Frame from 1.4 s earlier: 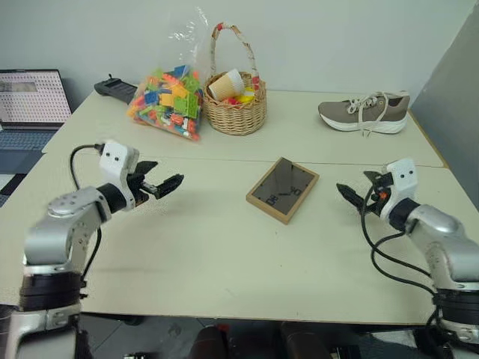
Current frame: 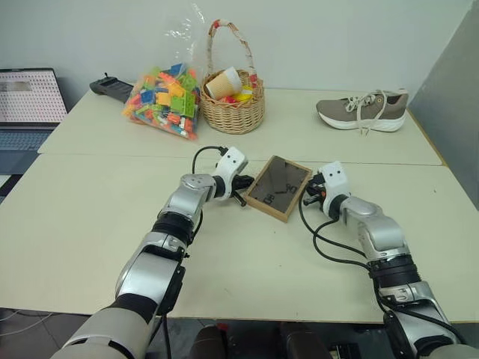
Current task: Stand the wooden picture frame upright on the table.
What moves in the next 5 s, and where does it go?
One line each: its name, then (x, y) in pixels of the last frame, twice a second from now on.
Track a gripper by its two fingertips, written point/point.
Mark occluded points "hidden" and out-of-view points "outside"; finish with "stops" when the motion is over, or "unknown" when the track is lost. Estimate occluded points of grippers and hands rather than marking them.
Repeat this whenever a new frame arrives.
wooden picture frame: (278, 188) (262, 209) (250, 224) (250, 224) (248, 223) (240, 220) (238, 208) (240, 194) (243, 179) (250, 178) (262, 181)
left gripper: (254, 182)/(254, 179) (232, 213)/(231, 211) (204, 241)/(202, 239) (219, 239)/(213, 238) (236, 241)/(231, 242) (246, 238)/(242, 240) (245, 227)/(241, 230) (246, 217)/(242, 220) (247, 207)/(243, 210) (255, 203)/(251, 206) (268, 205)/(263, 208)
right gripper: (302, 188)/(304, 185) (289, 208)/(290, 206) (289, 223)/(290, 221) (289, 221)/(289, 218) (273, 223)/(274, 221) (274, 222)/(275, 220) (280, 208)/(282, 202) (277, 192)/(281, 181) (274, 177)/(280, 159) (308, 176)/(318, 141) (280, 177)/(277, 150)

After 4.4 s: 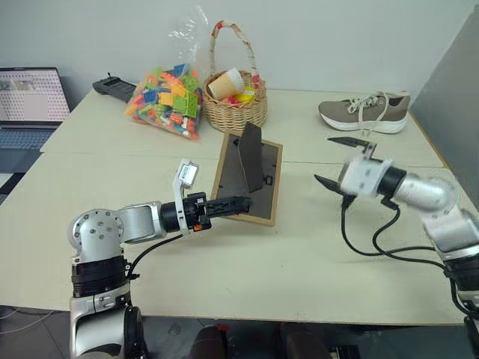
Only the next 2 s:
wooden picture frame: (247, 177) (262, 181) (260, 179) (249, 182) (237, 184)
left gripper: (251, 202)/(248, 206) (268, 205)/(263, 209) (266, 203)/(262, 207) (241, 203)/(227, 197) (215, 202)/(192, 187)
right gripper: (314, 176)/(328, 139) (281, 179)/(278, 147) (276, 168)/(275, 161) (260, 185)/(261, 178) (244, 202)/(248, 195)

